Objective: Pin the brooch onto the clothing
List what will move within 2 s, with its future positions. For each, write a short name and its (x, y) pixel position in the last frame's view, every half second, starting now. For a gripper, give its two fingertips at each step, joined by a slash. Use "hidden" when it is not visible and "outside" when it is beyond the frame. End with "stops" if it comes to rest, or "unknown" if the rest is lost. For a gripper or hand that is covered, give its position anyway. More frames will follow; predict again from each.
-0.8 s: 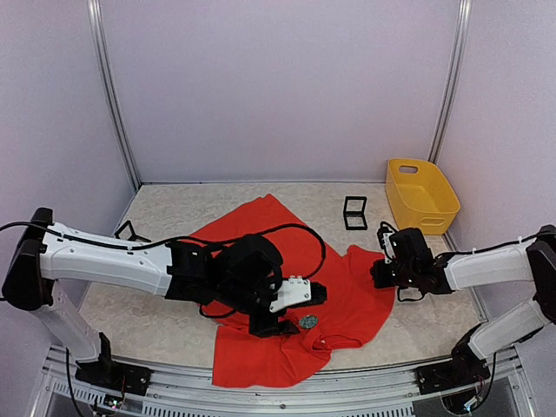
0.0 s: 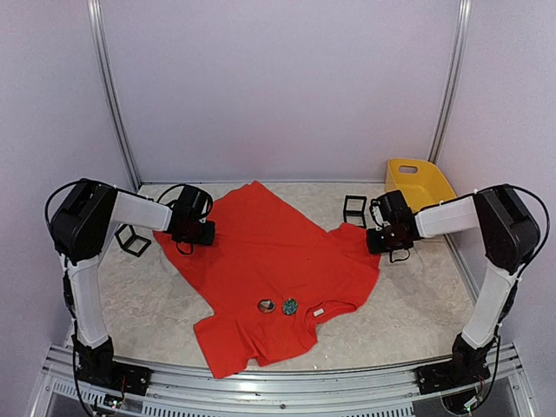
round teal brooch: (289, 307) (289, 307) (290, 311) (293, 319) (293, 319)
round brown brooch: (266, 306) (266, 306) (266, 310) (266, 317) (266, 317)
robot's left gripper: (201, 236)/(213, 237) (239, 259)/(246, 262) (219, 347)/(225, 349) (216, 312)/(231, 318) (107, 228)/(138, 215)
robot's right gripper: (371, 245)/(375, 245) (321, 273)/(321, 272) (339, 305)/(339, 305) (340, 273)/(351, 270) (414, 205)/(446, 209)

